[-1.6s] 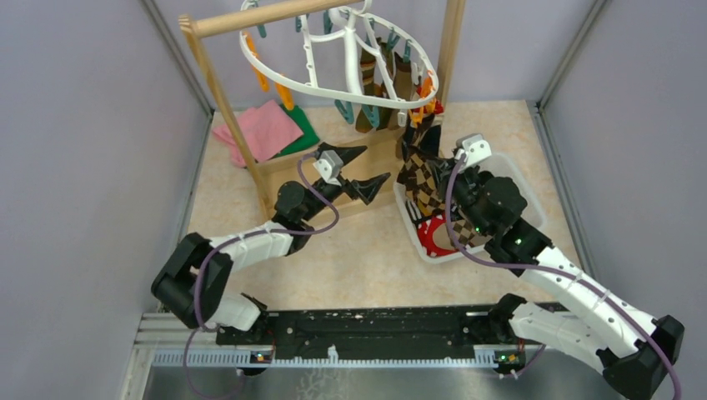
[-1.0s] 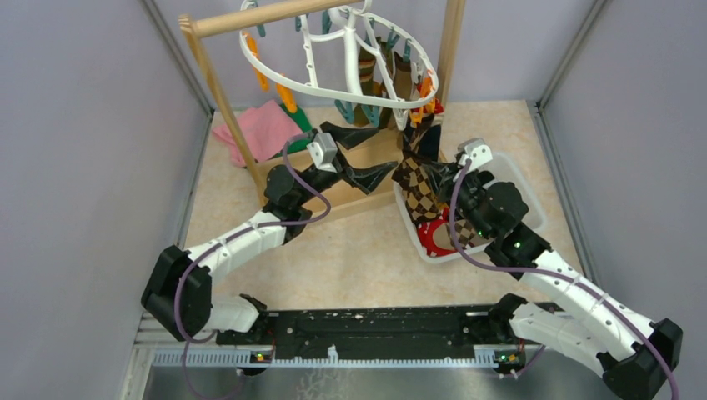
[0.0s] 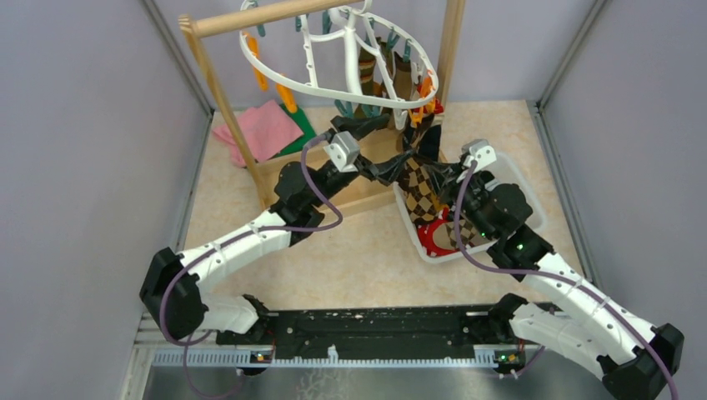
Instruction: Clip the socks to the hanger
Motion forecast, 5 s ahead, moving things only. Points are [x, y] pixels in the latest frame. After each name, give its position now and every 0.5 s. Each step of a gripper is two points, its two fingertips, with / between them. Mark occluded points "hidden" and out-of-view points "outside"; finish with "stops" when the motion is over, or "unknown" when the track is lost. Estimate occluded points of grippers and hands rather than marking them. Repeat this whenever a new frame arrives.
brown argyle sock: [419, 190] [419, 189] [419, 189] [419, 189] [419, 189] [418, 188] [418, 188] [413, 185] [406, 180] [402, 173] [400, 169]
robot's left gripper: [388, 116]/[413, 147] [385, 107]/[410, 133] [384, 103]/[408, 127] [389, 99]/[411, 123] [392, 97]/[413, 119] [393, 96]/[411, 114] [399, 101]/[407, 109] stops
robot's right gripper: [426, 162]/[427, 161] [428, 162]/[429, 161] [428, 161]/[429, 161] [428, 161]/[429, 160] [429, 160]/[430, 160] [428, 161]/[430, 160] [426, 162]/[427, 161] [419, 162]/[420, 162] [406, 157]/[407, 156] [410, 141]/[410, 141] [409, 137]/[410, 137]

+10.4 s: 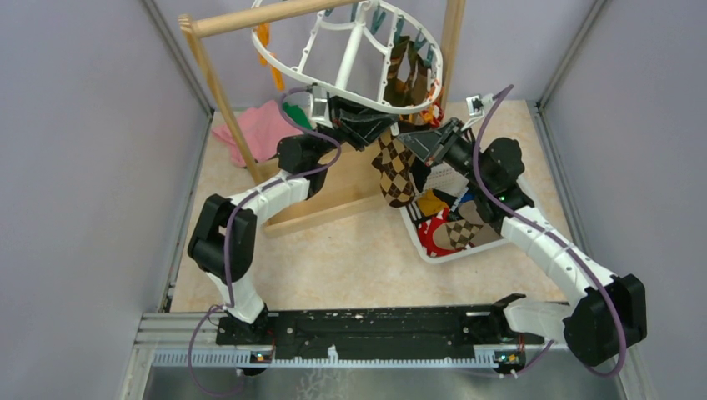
robot's left gripper: [396, 108]/[398, 114] [396, 108]/[398, 114] [396, 108]/[397, 114] [391, 107]/[392, 112] [388, 107]/[388, 112] stops
robot's right gripper: [400, 134]/[400, 134] [400, 133]/[400, 133] [396, 144]/[397, 144] [394, 151]/[395, 151] [389, 144]/[390, 144] [388, 148]/[388, 148] [387, 149]/[387, 149] [386, 142]/[387, 142] stops

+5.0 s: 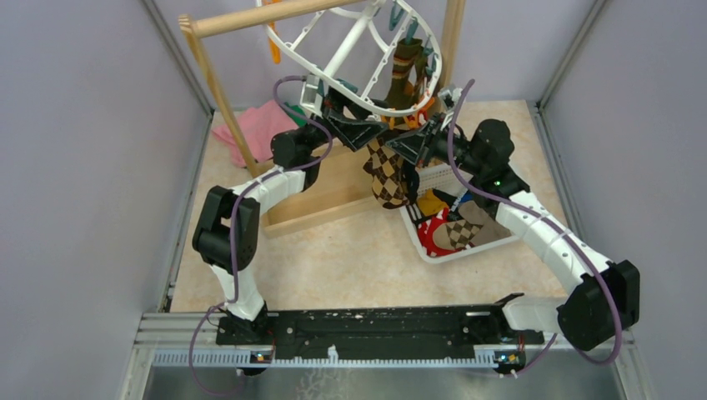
brown argyle sock: [387, 170] [381, 168] [367, 159] stops
mustard yellow and black sock: [431, 204] [431, 204] [431, 204] [431, 204] [431, 204] [431, 204] [431, 204] [434, 202] [444, 195] [446, 198] [444, 210]
robot's left gripper: [387, 103]/[387, 122] [384, 106]/[385, 127] [355, 119]/[365, 143] [327, 164]/[346, 183] [326, 198]/[344, 209] [329, 206]/[346, 214] [333, 211]/[349, 217] [337, 210]/[351, 214] [347, 210]/[355, 216] [355, 213]/[360, 225] [349, 199]/[357, 214]
robot's right gripper: [385, 142]/[386, 141] [383, 149]/[388, 144] [386, 160]/[392, 153] [409, 184]/[434, 160] [423, 190]/[454, 180] [432, 192]/[452, 191] [433, 208]/[447, 208] [445, 195]/[446, 195] [457, 177]/[458, 177] [455, 179]/[456, 179] [442, 201]/[458, 199]

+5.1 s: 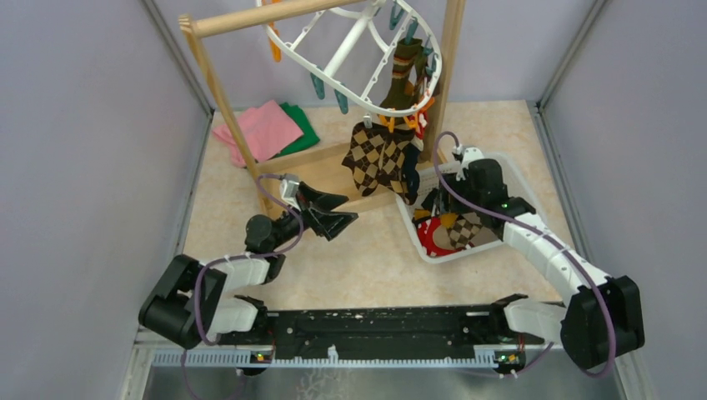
mustard yellow and black sock: [444, 212] [444, 213] hidden hidden [483, 212] [482, 217] [483, 216] [482, 214] hidden hidden hidden
red Christmas sock: [436, 235] [435, 235] [441, 224] [443, 218] [444, 215] [444, 214] [449, 206] [452, 196] [420, 207] [398, 213] [390, 208]
red and white striped sock: hidden hidden [435, 225] [435, 234] stops
robot's left gripper: [348, 197]/[357, 213] [343, 193]/[356, 209] [343, 194]/[356, 210] [343, 194]/[356, 210] [343, 195]/[356, 210] [341, 192]/[355, 209] [342, 193]/[355, 210] [343, 195]/[356, 212] [369, 209]/[377, 241] [367, 209]/[380, 243] [367, 202]/[381, 229]
robot's right gripper: [436, 201]/[456, 198] [427, 217]/[449, 211] [465, 202]/[468, 202] [469, 210]/[487, 210] [457, 176]/[485, 174] [445, 207]/[468, 204] [466, 188]/[468, 188] [470, 168]/[471, 168] [427, 182]/[428, 181] [399, 201]/[400, 201] [395, 197]/[395, 196]

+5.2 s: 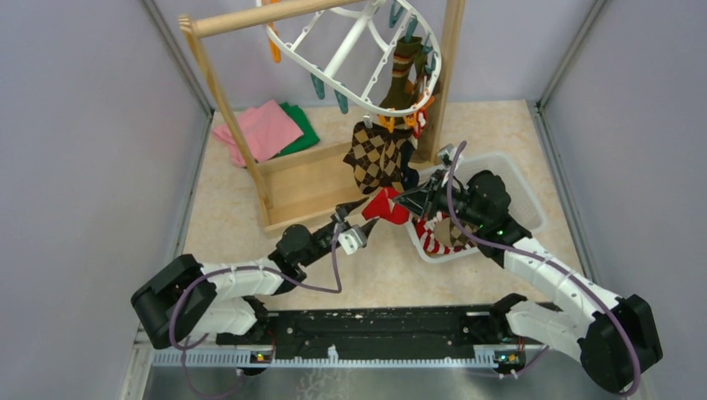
red Christmas sock: [387, 207] [386, 211] [383, 220] [383, 234] [382, 244] [381, 245] [381, 239] [380, 238] [376, 236] [371, 231] [368, 228]
robot's left gripper: [370, 199]/[380, 216] [377, 210]/[378, 210] [368, 216]/[368, 216] [367, 227]/[367, 227] [367, 236]/[367, 236] [365, 219]/[366, 242] [343, 207]/[356, 241] [353, 216]/[358, 234] [359, 223]/[360, 229] [360, 220]/[360, 220] [358, 216]/[358, 216]
robot's right gripper: [394, 197]/[395, 196] [395, 198]/[395, 198] [392, 211]/[398, 203] [374, 241]/[379, 211] [370, 235]/[371, 220] [372, 227]/[372, 225] [376, 221]/[377, 219] [372, 222]/[372, 221] [369, 224]/[370, 223] [368, 227]/[372, 210] [368, 217]/[373, 199]

